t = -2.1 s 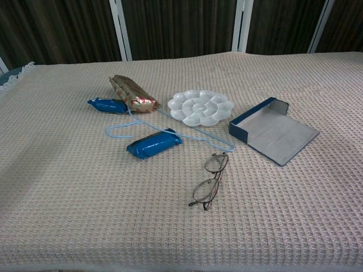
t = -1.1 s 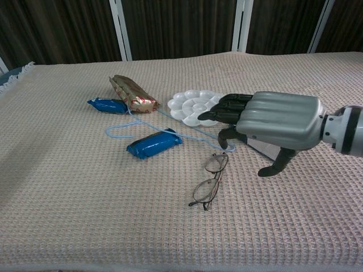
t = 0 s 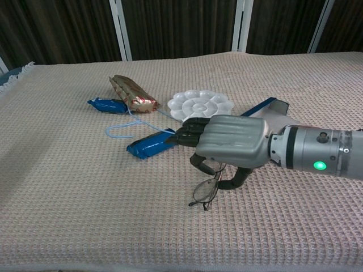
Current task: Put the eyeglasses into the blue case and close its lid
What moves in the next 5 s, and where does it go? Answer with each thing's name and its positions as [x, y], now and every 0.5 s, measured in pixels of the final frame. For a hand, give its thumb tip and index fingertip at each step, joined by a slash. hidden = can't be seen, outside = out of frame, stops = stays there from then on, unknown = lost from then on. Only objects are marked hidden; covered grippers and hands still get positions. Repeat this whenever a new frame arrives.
wire-framed eyeglasses: [210, 180] [210, 181] [210, 180] [220, 165] [254, 140] [280, 124] [278, 119] [276, 123] [281, 132] stops
five-fingered robot hand: [219, 185]/[214, 173] [215, 183]/[210, 173] [213, 181]/[214, 175] [225, 166]/[228, 161] [260, 141]/[261, 135] [285, 125]/[285, 119] [283, 119]/[282, 115] [284, 124]/[273, 116] [293, 134]/[268, 119] [310, 133]/[276, 107] [325, 136]/[288, 101]

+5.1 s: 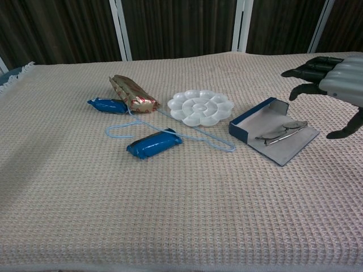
wire-framed eyeglasses: [282, 133] [282, 133] [282, 133] [280, 132] [263, 125] [255, 120] stops
blue glasses case: [273, 130] [273, 130] [273, 130] [273, 130] [272, 130] [269, 129] [266, 129] stops
five-fingered robot hand: [328, 137]/[291, 100] [298, 121]/[263, 78] [299, 130]/[263, 88] [289, 133]/[255, 91] [268, 124]/[233, 84] [256, 118]/[220, 78] [271, 125]/[236, 85] [302, 145]/[275, 113] [304, 153]/[291, 132] [298, 148]/[289, 131] [298, 146]/[290, 132]

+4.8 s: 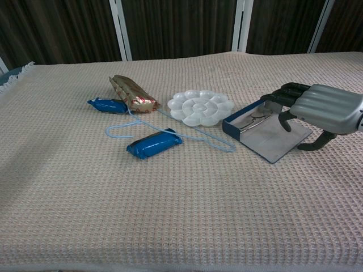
wire-framed eyeglasses: [252, 120] [252, 120] [251, 119] [247, 117] [243, 116] [242, 116] [243, 117] [257, 123] [279, 135] [285, 135] hidden
blue glasses case: [266, 129] [265, 128] [264, 127] [259, 124] [252, 120] [248, 118] [250, 117] [265, 122] [288, 134] [294, 134] [295, 128]
five-fingered robot hand: [298, 147]/[289, 131] [297, 145]/[289, 130] [296, 143]/[287, 127] [291, 138]/[282, 122] [281, 131]/[275, 117] [270, 126]/[268, 118] [270, 126]/[270, 121] [284, 132]/[285, 126] [308, 142]/[310, 137] [306, 133]/[307, 126] [302, 124]/[301, 118]

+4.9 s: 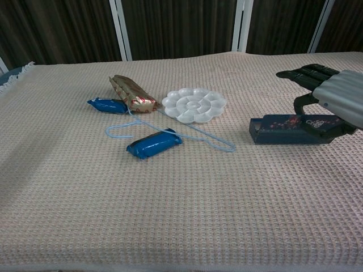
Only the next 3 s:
blue glasses case: [294, 129] [296, 124] [301, 122] stops
five-fingered robot hand: [302, 125]/[302, 119] [298, 119]/[298, 112] [301, 117]/[300, 109] [306, 118]/[296, 98] [321, 111]/[312, 75] [334, 104]/[330, 57] outside

